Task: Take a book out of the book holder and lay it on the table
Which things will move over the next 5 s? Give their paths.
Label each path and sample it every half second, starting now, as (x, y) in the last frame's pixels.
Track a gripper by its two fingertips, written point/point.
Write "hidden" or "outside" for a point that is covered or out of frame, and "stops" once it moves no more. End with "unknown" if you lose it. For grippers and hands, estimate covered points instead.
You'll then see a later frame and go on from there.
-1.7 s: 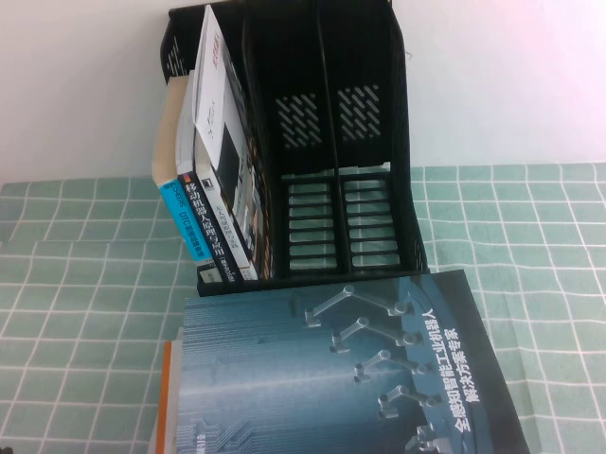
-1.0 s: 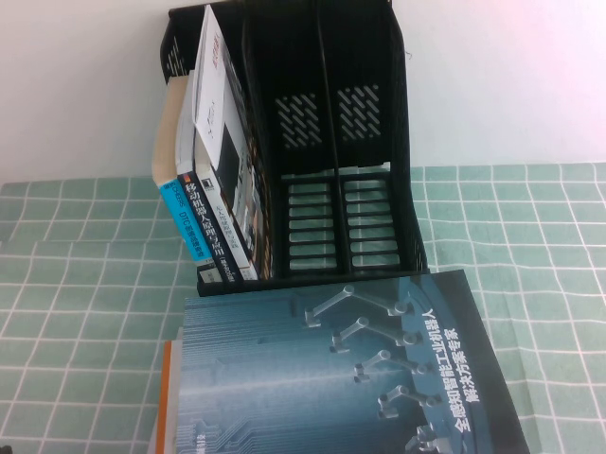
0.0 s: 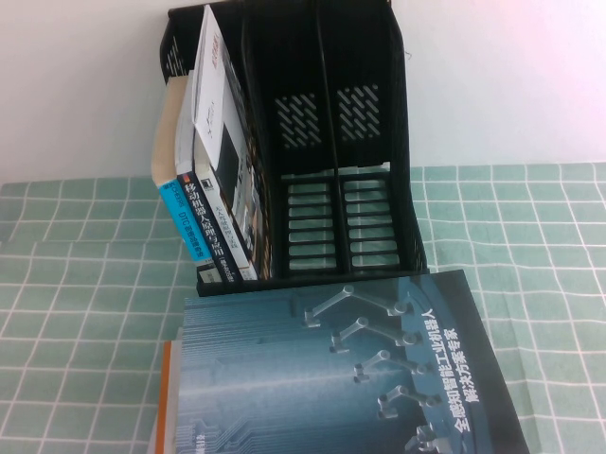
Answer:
white AgileX booklet: (231, 153) (231, 153) (231, 153) (231, 153) (231, 153) (231, 153) (235, 152) (237, 150) (240, 147) (243, 145) (288, 109)
robot's left gripper: outside outside outside (105, 128)/(105, 128) (148, 128)/(149, 128) (148, 125)/(148, 125) (185, 145)/(185, 145) (199, 123)/(200, 122) (225, 133)/(225, 133) (247, 131)/(247, 131) (226, 98)/(226, 98)
robot's right gripper: outside outside outside outside outside (401, 167)/(401, 167) (247, 221)/(268, 196) (249, 226)/(279, 198) (239, 211)/(269, 185) (252, 208)/(263, 199) (276, 112)/(279, 110)

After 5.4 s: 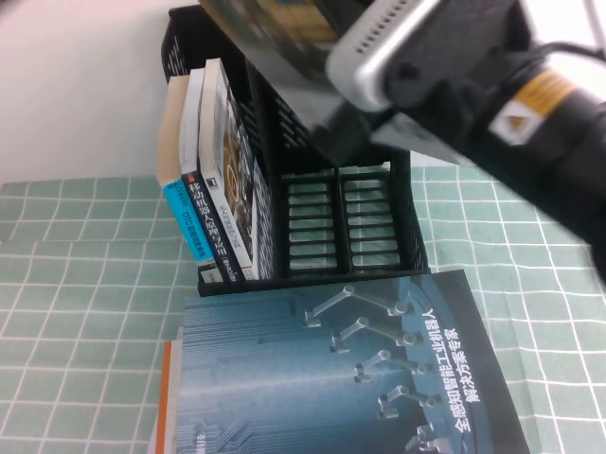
white AgileX booklet: (346, 61) (332, 156) (319, 251) (310, 329) (324, 345) (333, 355) (340, 364) (345, 369) stops
robot's left gripper: outside outside (50, 182)/(50, 182) (52, 183)/(52, 183) (52, 183)/(52, 183) (59, 195)/(59, 195) (24, 186)/(24, 186) (49, 239)/(49, 239) (83, 271)/(83, 271) (97, 309)/(97, 309) (99, 321)/(99, 321)
robot's right gripper: outside (379, 167)/(380, 164) (290, 326)/(290, 324) (265, 322)/(265, 319) (273, 375)/(272, 370) outside/(290, 399) (403, 226)/(403, 224) outside outside outside outside

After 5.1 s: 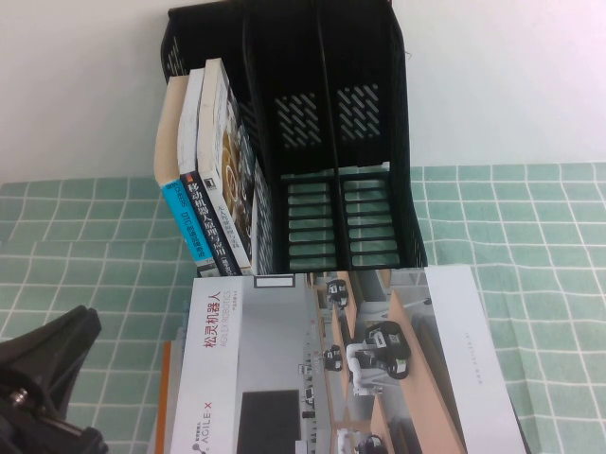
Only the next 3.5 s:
robot's left gripper: (94, 318)/(94, 318) outside outside stops

